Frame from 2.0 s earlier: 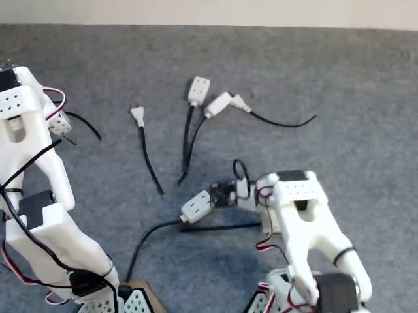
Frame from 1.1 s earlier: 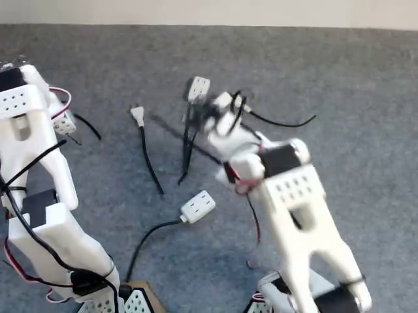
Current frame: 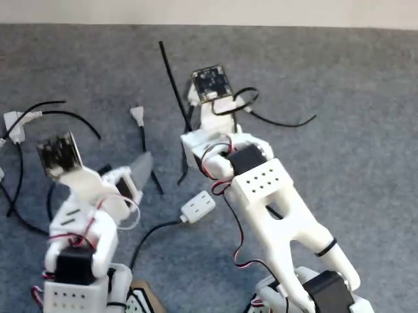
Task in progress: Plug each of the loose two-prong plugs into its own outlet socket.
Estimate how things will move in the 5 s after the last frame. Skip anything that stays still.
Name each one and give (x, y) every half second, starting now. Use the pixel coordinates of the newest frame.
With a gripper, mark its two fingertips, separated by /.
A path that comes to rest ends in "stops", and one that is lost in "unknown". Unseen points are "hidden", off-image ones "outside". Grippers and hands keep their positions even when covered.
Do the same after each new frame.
white two-prong plug with black cord: (184, 112) (163, 112) (179, 132) (191, 149) (190, 149) (188, 150) (195, 154) (204, 159) (211, 163) stops
left gripper: (109, 165)/(150, 153) (120, 170)/(168, 165) (118, 170)/(171, 164) (118, 170)/(173, 165) (124, 171)/(178, 171) (129, 173)/(182, 178) (125, 172)/(178, 175) (118, 171)/(172, 169) (112, 171)/(167, 164) stops
right gripper: (193, 147)/(205, 142) (165, 135)/(181, 131) (176, 151)/(190, 147) (185, 164)/(198, 160) (185, 165)/(198, 160) (184, 166)/(197, 160) (189, 173)/(202, 167) (196, 182)/(208, 176) (201, 189)/(213, 183) stops

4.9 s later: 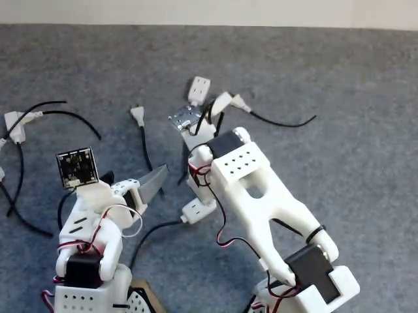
white two-prong plug with black cord: (211, 166) (213, 167) (211, 165) (210, 166) (208, 168) (214, 164) (200, 149) hidden hidden hidden (86, 121)
white outlet socket with black cord: (180, 222) (180, 221) (183, 221) (183, 222) (183, 223) (179, 220) (165, 209) hidden hidden hidden (60, 160)
left gripper: (112, 171)/(167, 164) (112, 171)/(167, 164) (109, 177)/(165, 171) (131, 180)/(177, 183) (160, 183)/(192, 195) (187, 198)/(213, 213) (174, 187)/(191, 198) (137, 169)/(152, 175) (85, 146)/(104, 146) (33, 124)/(55, 117) (127, 80)/(162, 80)
right gripper: (202, 192)/(214, 186) (205, 194)/(216, 189) (205, 191)/(222, 184) (225, 193)/(242, 188) (250, 197)/(265, 194) (259, 203)/(272, 201) stops

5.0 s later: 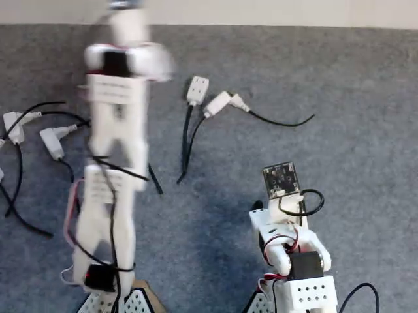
white outlet socket with black cord: (193, 111) (193, 110) (193, 110) (170, 99) hidden hidden hidden hidden hidden hidden (161, 228)
left gripper: (127, 80)/(162, 80) (155, 87)/(183, 89) (182, 95)/(205, 98) (162, 82)/(181, 85) (144, 127)/(162, 134) (124, 219)/(140, 230) (112, 226)/(127, 238) (119, 215)/(134, 227) (123, 209)/(138, 222) (155, 206)/(169, 220) (162, 195)/(180, 210)

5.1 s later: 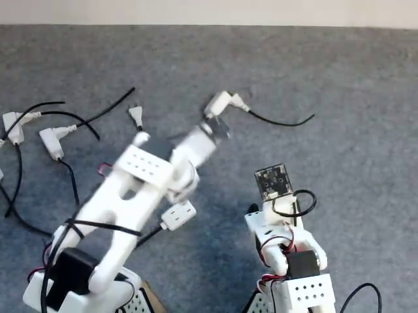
white two-prong plug with black cord: (144, 140) (144, 140) (145, 140) (147, 140) hidden hidden (217, 218) (217, 218) (217, 218) (217, 218) (210, 199)
left gripper: (162, 192)/(181, 208) (111, 130)/(139, 129) (124, 124)/(146, 124) (140, 119)/(157, 120) (196, 162)/(209, 167) (239, 193)/(250, 202) (230, 176)/(247, 187) (108, 130)/(130, 136) (62, 167)/(84, 170) (21, 201)/(43, 200) (28, 196)/(51, 196)
right gripper: (253, 204)/(266, 202) (256, 191)/(269, 189) (260, 194)/(273, 192) (270, 207)/(283, 205) (280, 206)/(293, 205) (287, 205)/(300, 205) (283, 204)/(296, 204) (263, 200)/(278, 195) (239, 209)/(246, 194) (236, 210)/(229, 198) (226, 200)/(225, 189)

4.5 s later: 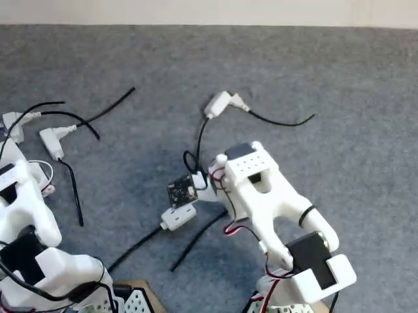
white two-prong plug with black cord: (217, 218) (210, 199) (202, 180) (194, 161) (187, 140) (181, 125) (182, 132) hidden hidden hidden hidden
left gripper: (21, 201)/(43, 200) (28, 196)/(51, 196) (35, 191)/(58, 191) (66, 188)/(93, 188) (112, 185)/(146, 187) (150, 181)/(188, 185) (152, 171)/(185, 180) (147, 170)/(184, 174) (118, 169)/(153, 162) (85, 168)/(117, 151) (86, 168)/(118, 151)
right gripper: (236, 210)/(229, 198) (226, 200)/(225, 189) (216, 190)/(222, 180) (205, 177)/(214, 168) (193, 161)/(204, 155) (182, 150)/(194, 146) (181, 157)/(194, 153) (198, 161)/(209, 157) (200, 180)/(211, 175) (194, 188)/(204, 184) (192, 188)/(202, 184)

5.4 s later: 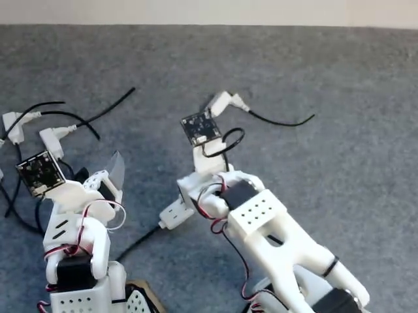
white outlet socket with black cord: (160, 226) (158, 231) (149, 248) (140, 263) (139, 266) (139, 269) (138, 269) (138, 267) hidden (178, 218) (178, 213)
white two-prong plug with black cord: (201, 170) (200, 172) (189, 188) (188, 205) (222, 202) (256, 199) (263, 199) stops
left gripper: (86, 168)/(118, 151) (86, 168)/(119, 151) (90, 168)/(123, 153) (93, 172)/(126, 158) (110, 189)/(143, 187) (127, 206)/(159, 216) (138, 241)/(160, 261) (147, 250)/(160, 274) (159, 216)/(172, 233) (183, 202)/(194, 218) (184, 196)/(200, 218)
right gripper: (191, 189)/(201, 185) (189, 192)/(199, 188) (179, 203)/(190, 199) (189, 214)/(200, 209) (233, 198)/(251, 196) (277, 182)/(302, 183) (285, 190)/(311, 191) (284, 197)/(310, 197) (281, 202)/(306, 202) (278, 209)/(302, 209) (278, 209)/(302, 209)

